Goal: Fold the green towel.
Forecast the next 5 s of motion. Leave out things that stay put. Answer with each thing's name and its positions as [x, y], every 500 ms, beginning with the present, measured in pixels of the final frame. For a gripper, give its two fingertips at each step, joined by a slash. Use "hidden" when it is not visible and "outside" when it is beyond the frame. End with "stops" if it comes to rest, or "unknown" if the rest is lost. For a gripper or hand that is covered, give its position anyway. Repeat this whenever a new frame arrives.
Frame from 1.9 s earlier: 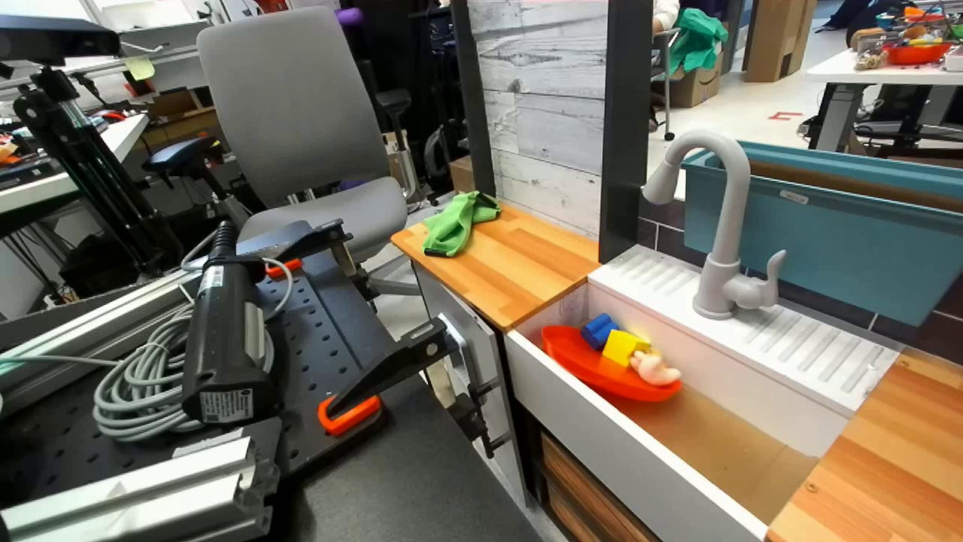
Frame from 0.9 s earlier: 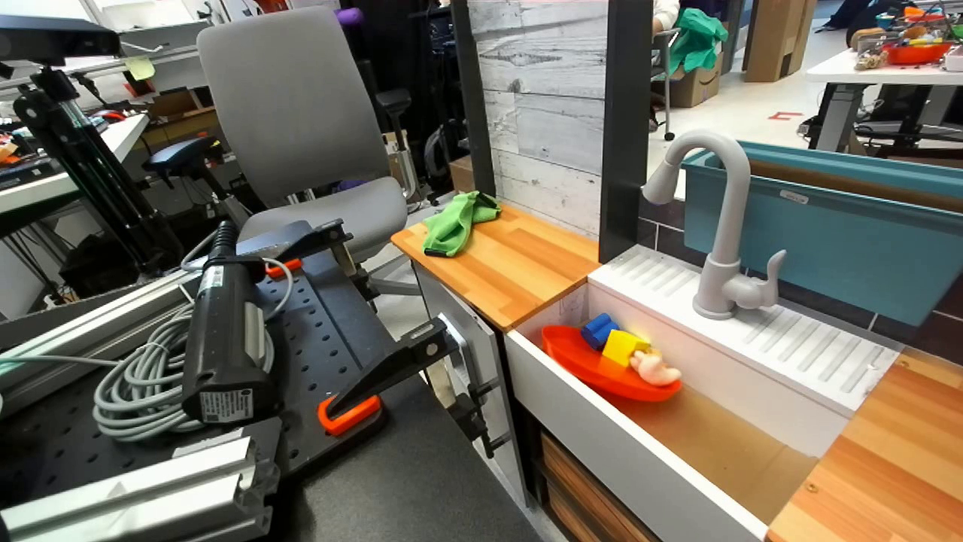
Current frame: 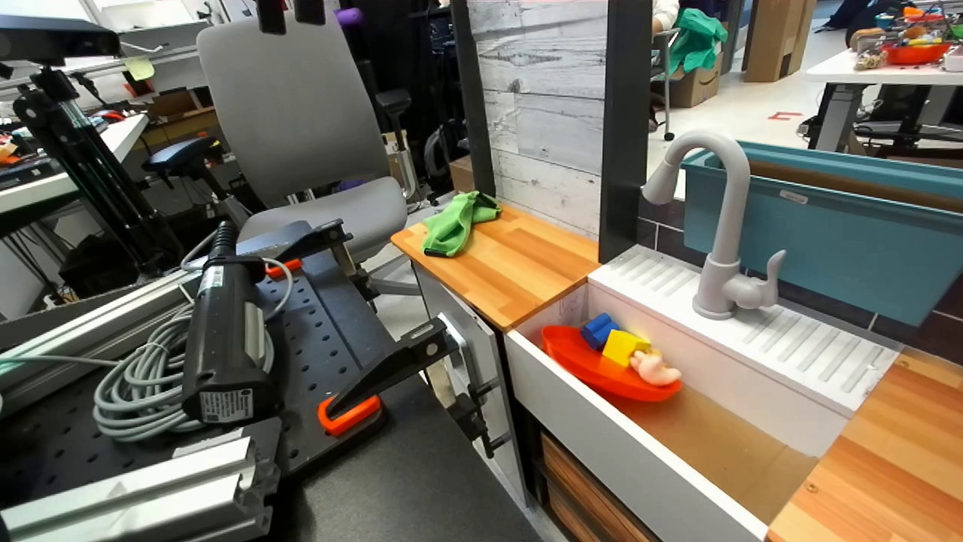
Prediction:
gripper: [313, 21]/[277, 32] [372, 103]/[333, 100] [391, 121]/[352, 115] [427, 143]/[399, 126] [428, 211]/[406, 185] [437, 245]/[417, 218] [441, 262]/[422, 236] [450, 262]/[432, 236] [455, 263]/[443, 246] [457, 254]/[456, 253] [465, 241]/[465, 239]

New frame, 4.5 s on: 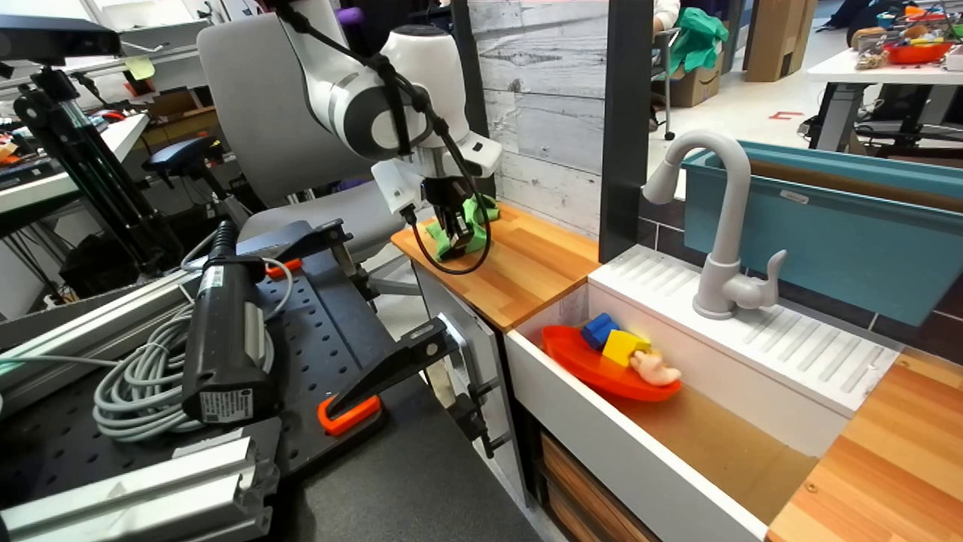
green towel: [460, 224] [465, 219] [459, 210] [452, 200] [457, 192] [468, 194] [477, 214] [481, 224] stops
gripper: [458, 254]/[458, 253] [464, 239]/[463, 238] [441, 211]/[441, 210] [422, 180]/[421, 179] [432, 153]/[431, 152] [453, 159]/[452, 158] [467, 193]/[466, 192] [471, 211]/[470, 210] [478, 224]/[473, 216] [480, 225]/[465, 203] [449, 208]/[431, 179]

